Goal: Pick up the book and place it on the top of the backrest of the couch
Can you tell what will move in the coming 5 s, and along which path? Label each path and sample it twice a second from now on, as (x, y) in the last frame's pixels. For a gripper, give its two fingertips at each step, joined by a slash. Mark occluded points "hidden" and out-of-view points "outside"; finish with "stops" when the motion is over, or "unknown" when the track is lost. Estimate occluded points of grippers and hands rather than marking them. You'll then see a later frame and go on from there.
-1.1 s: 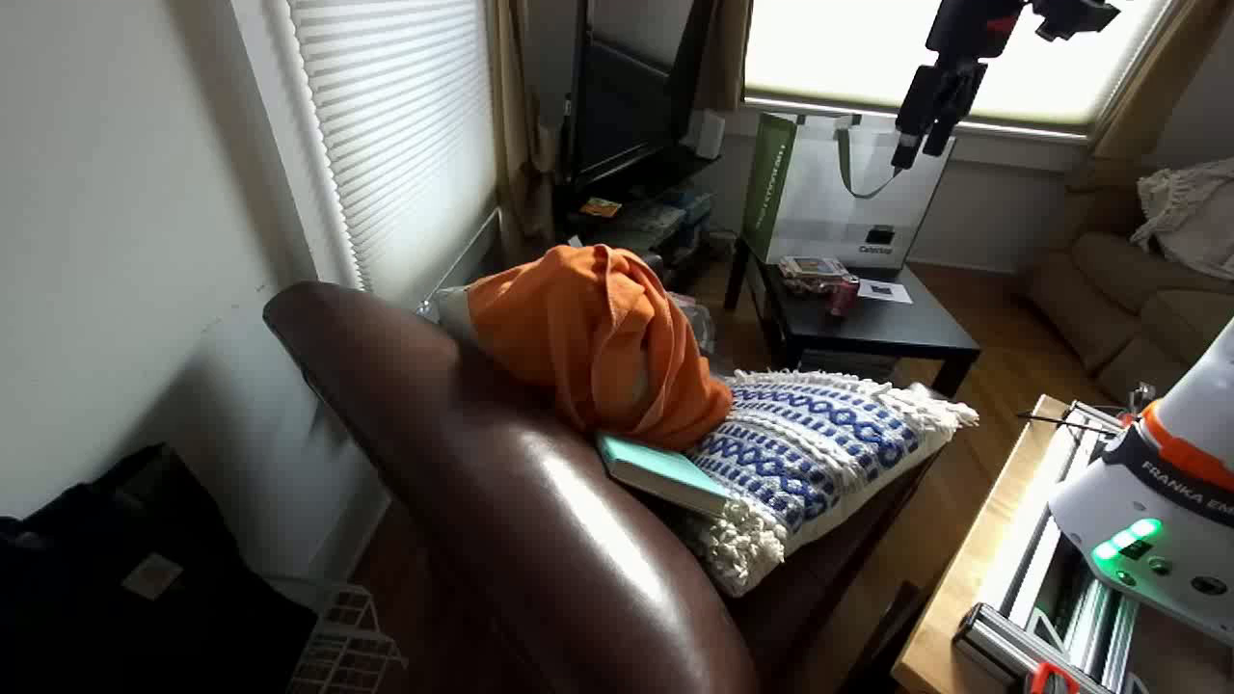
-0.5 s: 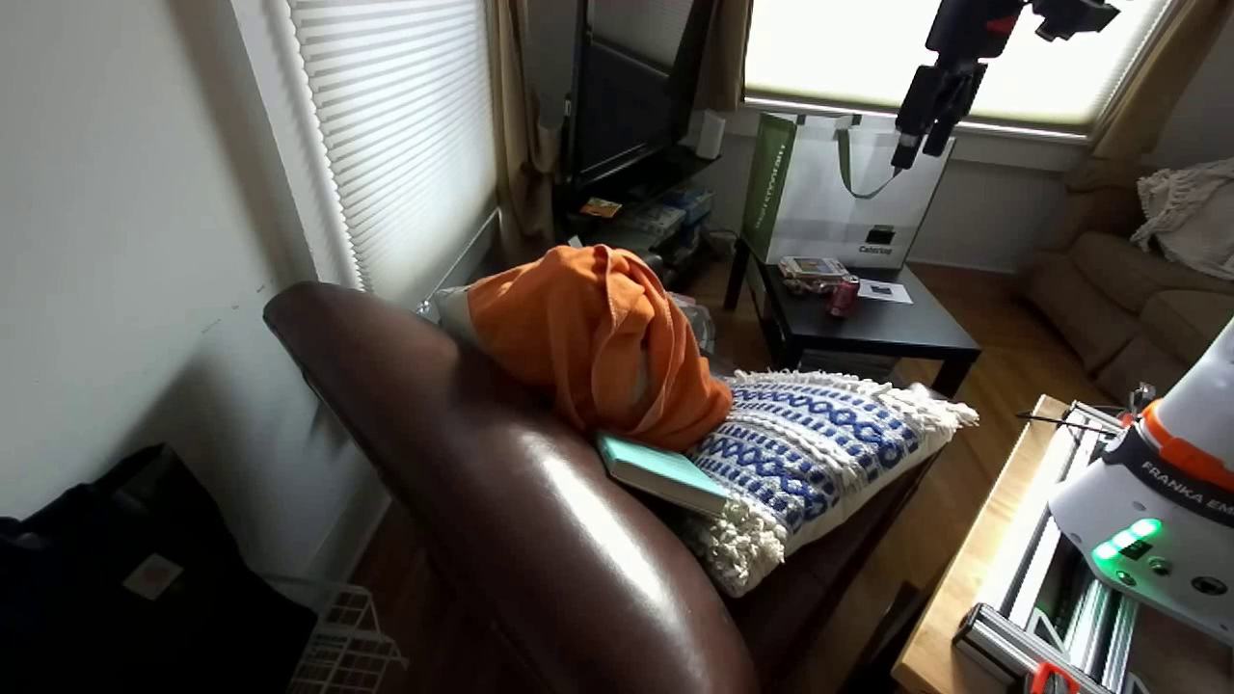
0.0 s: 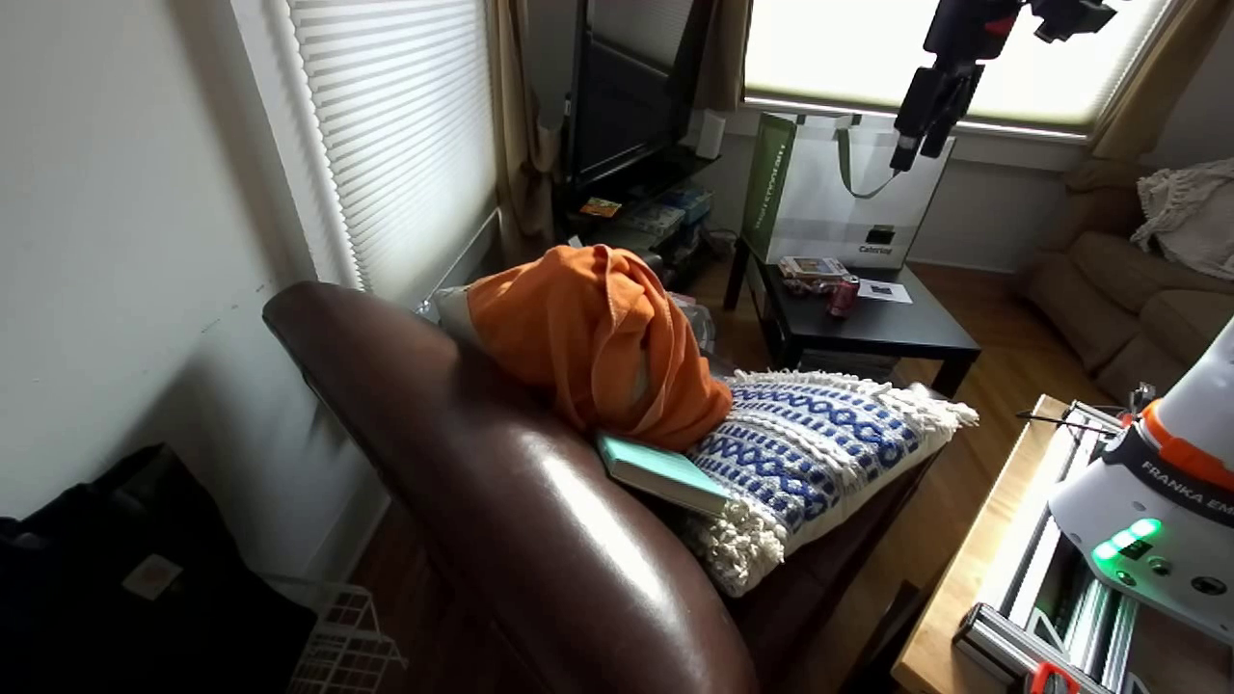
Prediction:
mint green book: (661, 468) (661, 468) (661, 468) (661, 468) (661, 468) (661, 468) (661, 468) (661, 468) (663, 457) (666, 441) (655, 426)
gripper: (928, 154)/(901, 168) (881, 210)/(866, 236) (815, 291)/(808, 337) (793, 364)/(791, 422) (779, 373)/(775, 431) (743, 426)/(735, 497) (715, 438)/(707, 509) (683, 440)/(668, 505) (673, 433)/(659, 478) (670, 431)/(664, 449) (660, 431)/(655, 451)

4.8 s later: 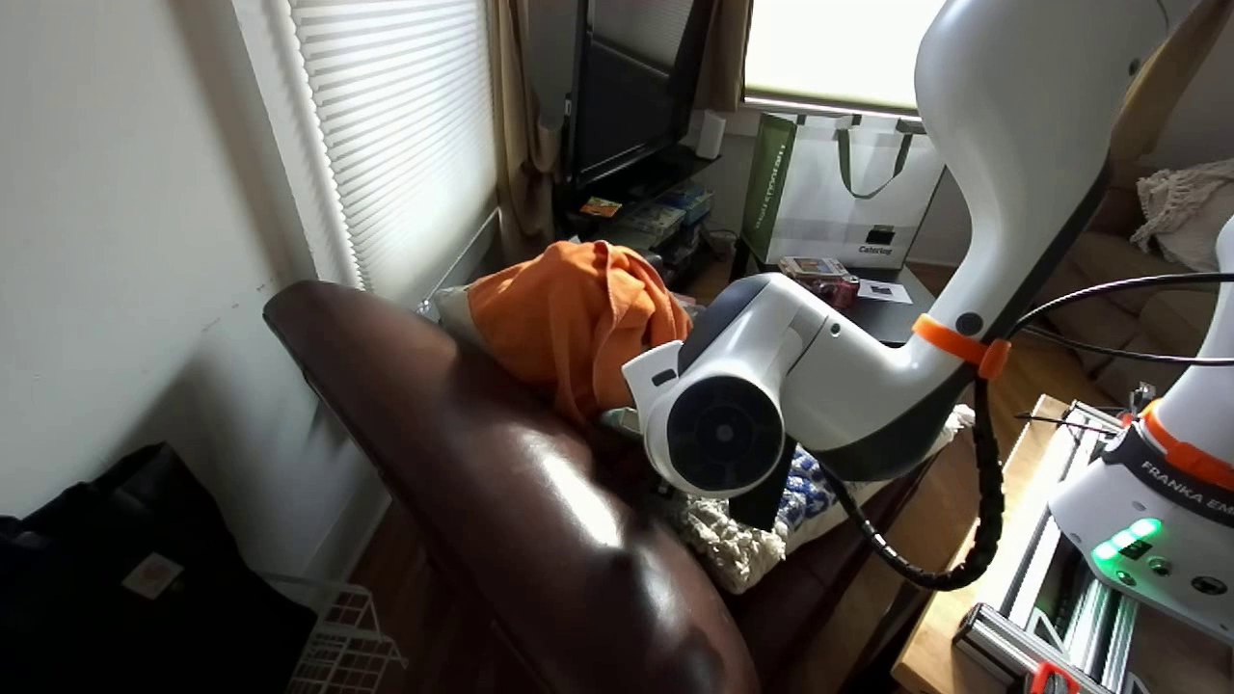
mint green book: (667, 430) (636, 421) (607, 395) (624, 386) (604, 359) (538, 362) (506, 387) (477, 414) (461, 440) (465, 456) (467, 463)
gripper: (672, 428)/(666, 446) (642, 413)/(639, 436) (605, 365)/(608, 394) (621, 372)/(627, 395) (605, 350)/(612, 373) (550, 355)/(557, 379) (476, 406)/(485, 428) (472, 409)/(483, 434) (470, 400)/(498, 471) (491, 433)/(523, 515) (483, 474)/(523, 572)

